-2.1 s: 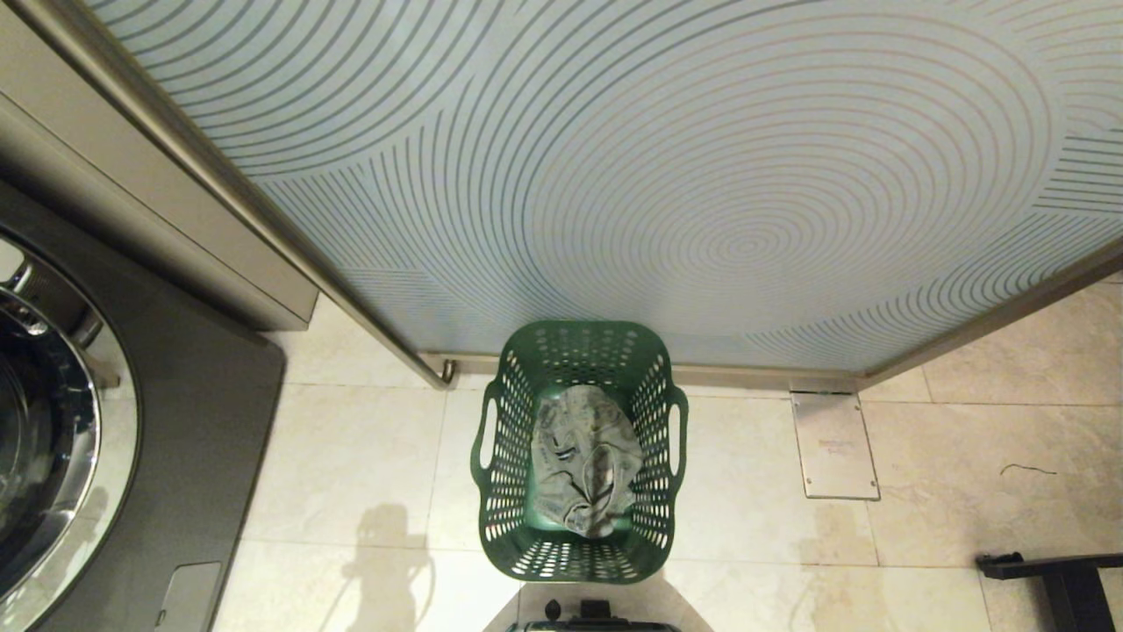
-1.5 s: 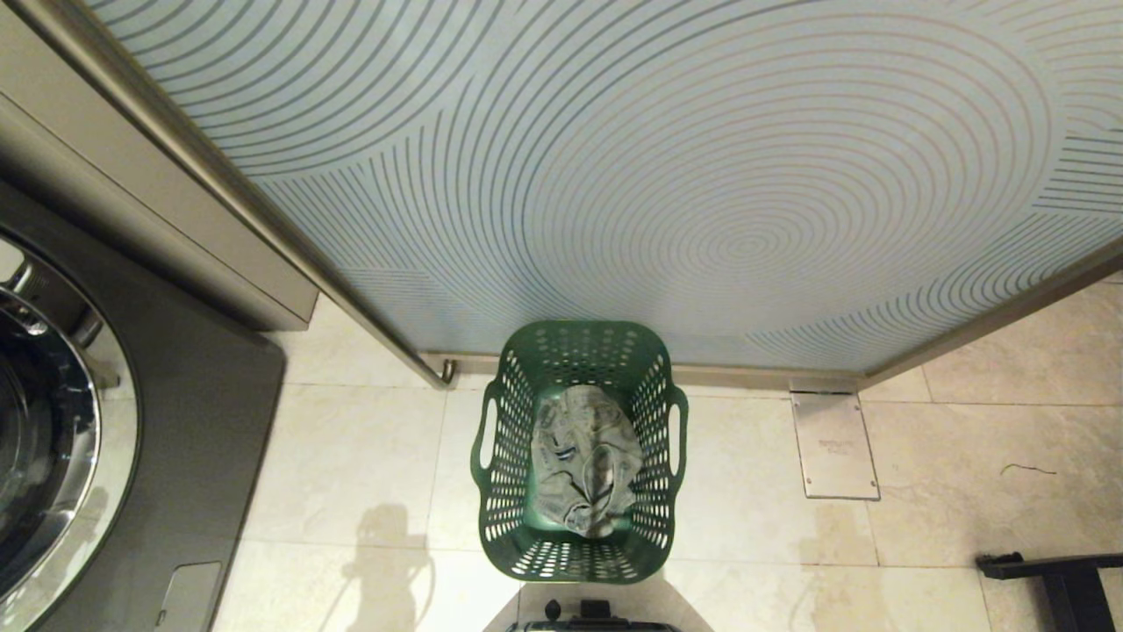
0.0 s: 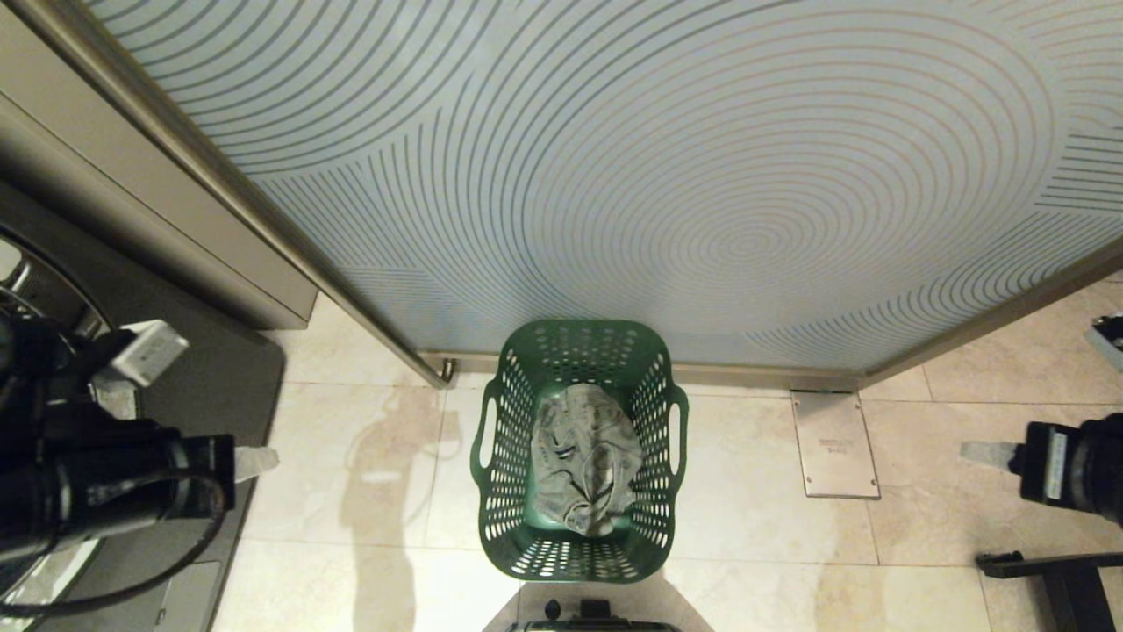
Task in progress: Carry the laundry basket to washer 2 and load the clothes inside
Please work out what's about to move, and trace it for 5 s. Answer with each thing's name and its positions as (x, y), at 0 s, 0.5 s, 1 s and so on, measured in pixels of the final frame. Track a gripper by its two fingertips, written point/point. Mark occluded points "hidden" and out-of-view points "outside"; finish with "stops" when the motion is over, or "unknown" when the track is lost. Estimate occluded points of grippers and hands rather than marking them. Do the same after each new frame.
robot's left gripper: (258, 449)/(262, 449) (367, 443)/(393, 444) (353, 488)/(415, 491) (402, 518)/(471, 523) (442, 505)/(513, 507) (484, 451)/(552, 456) (491, 417)/(556, 427) (477, 410)/(539, 419) (466, 411)/(525, 420) (460, 416)/(517, 427) (463, 425)/(518, 437)
robot's right gripper: (974, 440)/(978, 441) (833, 405)/(858, 411) (779, 406)/(832, 426) (757, 405)/(821, 429) (737, 417)/(808, 438) (733, 426)/(809, 446) (753, 426)/(834, 447) (761, 425)/(844, 447) (761, 429)/(845, 451) (758, 430)/(840, 452) (728, 412)/(801, 432)

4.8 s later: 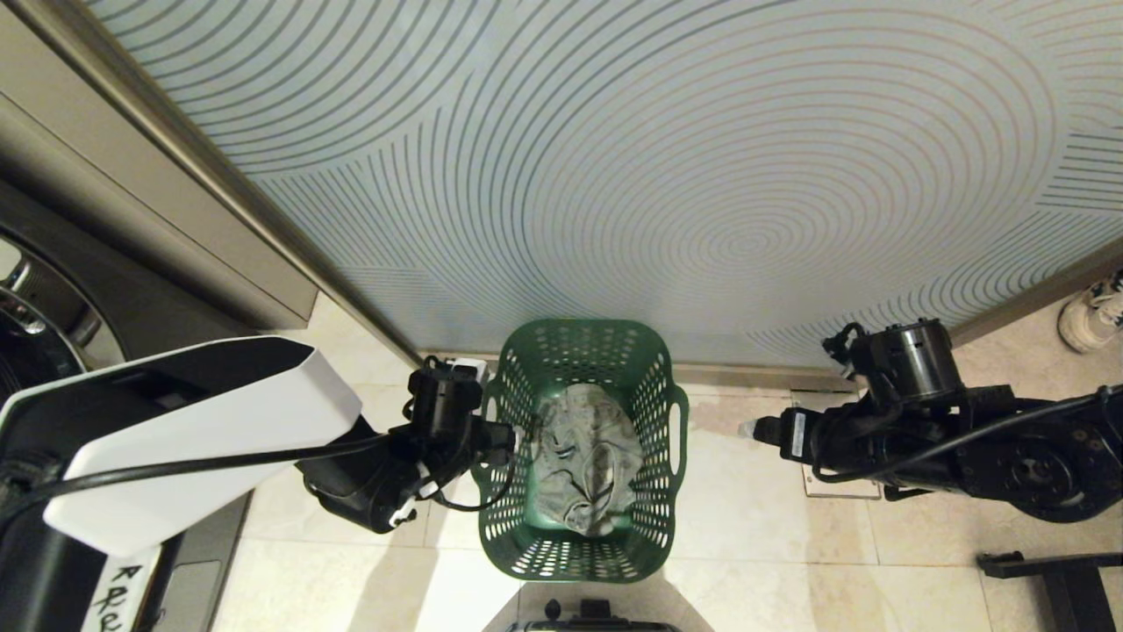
robot's right gripper: (742, 423)/(819, 444) (720, 405)/(790, 423) (685, 411)/(753, 425) (652, 408)/(714, 419) (630, 402)/(689, 412) (607, 393)/(664, 401) (588, 402)/(645, 409) (586, 407)/(642, 412) (583, 418)/(639, 422) (583, 418)/(640, 422) (583, 428)/(640, 432)

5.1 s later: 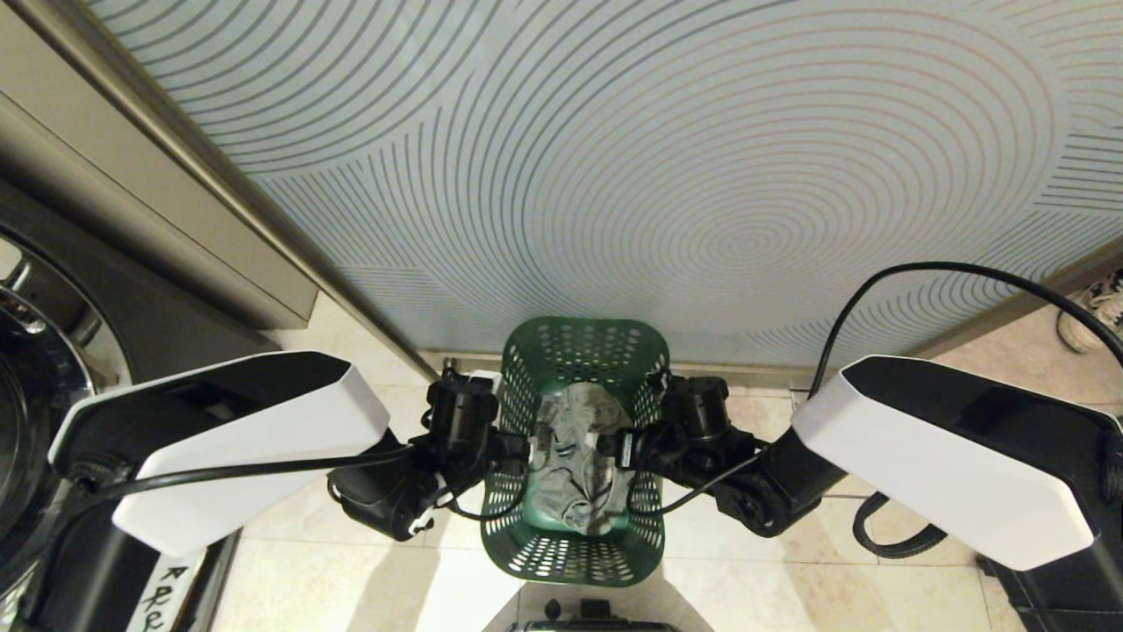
green laundry basket: (579, 453) (579, 453) (579, 453) (577, 455) (580, 457) (582, 459) (577, 460) (576, 469) stops
grey garment: (583, 460) (583, 460) (583, 460) (580, 461) (582, 463) (581, 466) (575, 472) (573, 482) stops
robot's left gripper: (480, 429)/(534, 442) (483, 429)/(537, 442) (486, 429)/(540, 442) (500, 432)/(528, 439) (513, 437)/(520, 439) (515, 433)/(522, 435) (514, 431)/(522, 432) (519, 441)/(527, 441) stops
robot's right gripper: (583, 430)/(639, 433) (584, 430)/(642, 434) (589, 431)/(645, 435) (608, 430)/(629, 432) (634, 445)/(643, 446) (634, 441)/(643, 442) (632, 424)/(642, 425) (622, 412)/(632, 413) (619, 395)/(629, 397) (617, 386)/(627, 387) (617, 380)/(628, 381)

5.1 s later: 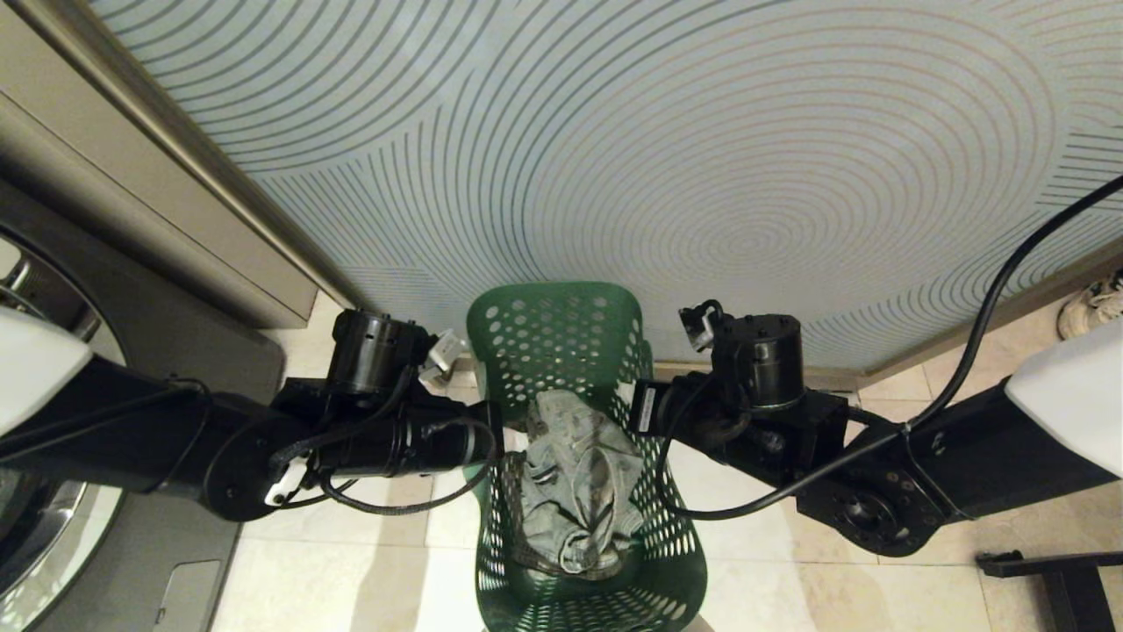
green laundry basket: (576, 474) (576, 474) (577, 474) (577, 480) (576, 486) (576, 492) (576, 497) (574, 503) (573, 505) stops
grey garment: (576, 485) (576, 485) (577, 485) (575, 493) (573, 501) (570, 510) (567, 516) (562, 524) (558, 527) stops

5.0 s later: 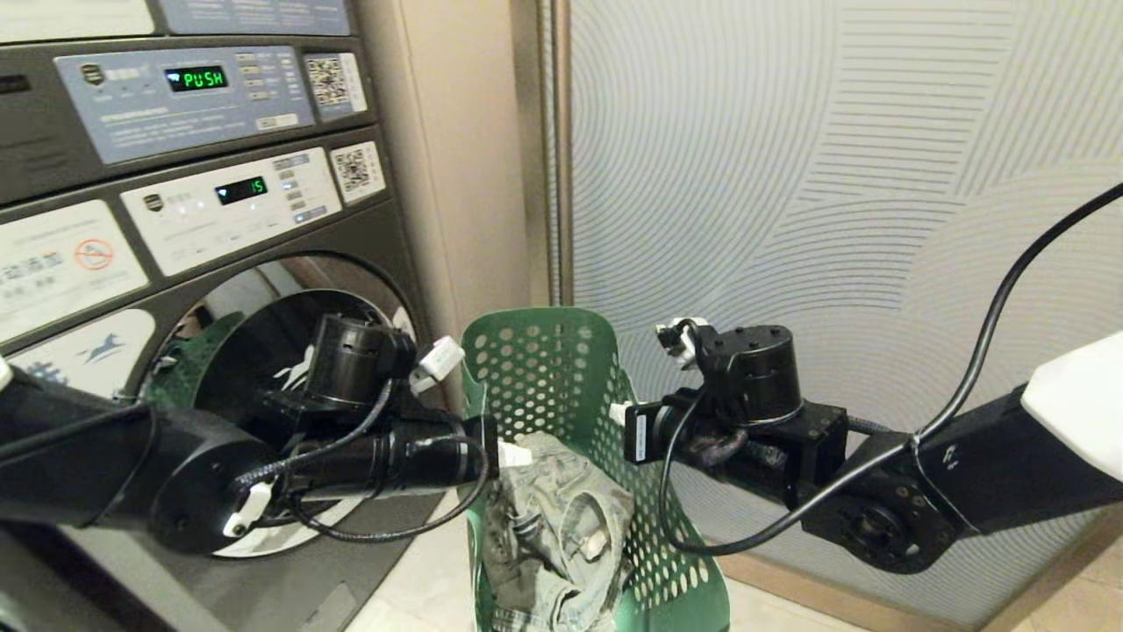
robot's right gripper: (610, 400)/(621, 399) (609, 403)/(620, 401) (609, 404)/(620, 402) (611, 409)/(622, 406) (612, 414)/(623, 411) (610, 426)/(621, 424) (606, 431)/(617, 428) (606, 434)/(617, 432) stops

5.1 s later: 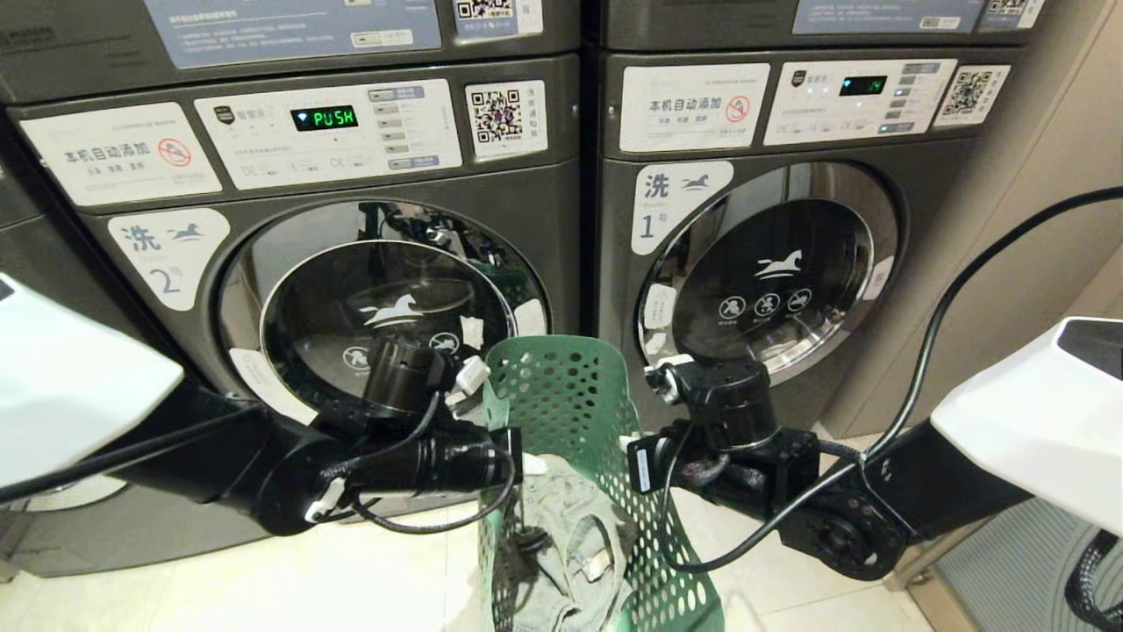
green laundry basket: (581, 525) (604, 513) (611, 506) (614, 494) (615, 481) (614, 471) (610, 454) (609, 448) (611, 446) (609, 447) (604, 451)
grey garment: (565, 549) (587, 542) (596, 537) (599, 526) (600, 508) (600, 492) (600, 466) (600, 456) stops
robot's left gripper: (536, 468)/(544, 467) (558, 466)/(566, 465) (561, 473)/(569, 472) (564, 474)/(571, 474) (572, 466)/(580, 465) (577, 464)/(584, 463) (577, 445)/(584, 445) (577, 453)/(584, 453) (577, 453)/(584, 452) (576, 447)/(592, 446) (563, 448)/(605, 444)
robot's right gripper: (618, 434)/(629, 431) (640, 422)/(651, 419) (647, 423)/(657, 420) (649, 424)/(659, 422) (650, 416)/(660, 413) (647, 410)/(656, 408) (639, 407)/(648, 403) (640, 415)/(649, 410) (641, 416)/(649, 411) (639, 419)/(650, 412) (627, 431)/(664, 409)

